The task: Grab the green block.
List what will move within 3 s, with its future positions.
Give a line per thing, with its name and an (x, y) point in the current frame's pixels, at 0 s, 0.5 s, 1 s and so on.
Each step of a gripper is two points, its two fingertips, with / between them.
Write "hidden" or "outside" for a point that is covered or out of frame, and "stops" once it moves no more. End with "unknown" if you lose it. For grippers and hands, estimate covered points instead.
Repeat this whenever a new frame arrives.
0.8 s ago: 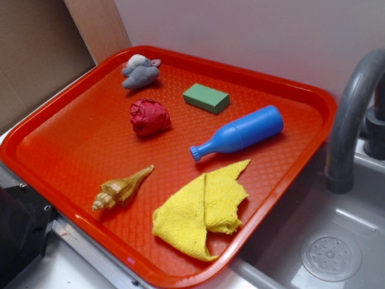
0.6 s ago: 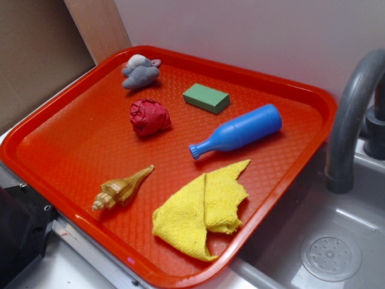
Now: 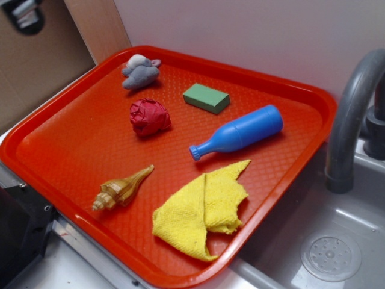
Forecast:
green block: (206, 98) (206, 98) (206, 98) (206, 98) (201, 88) (194, 76) (188, 64)
black robot gripper: outside outside (158, 86)/(194, 48) (173, 98)/(209, 63) (180, 97)/(206, 65) (182, 92)/(197, 61) (184, 86)/(188, 57)

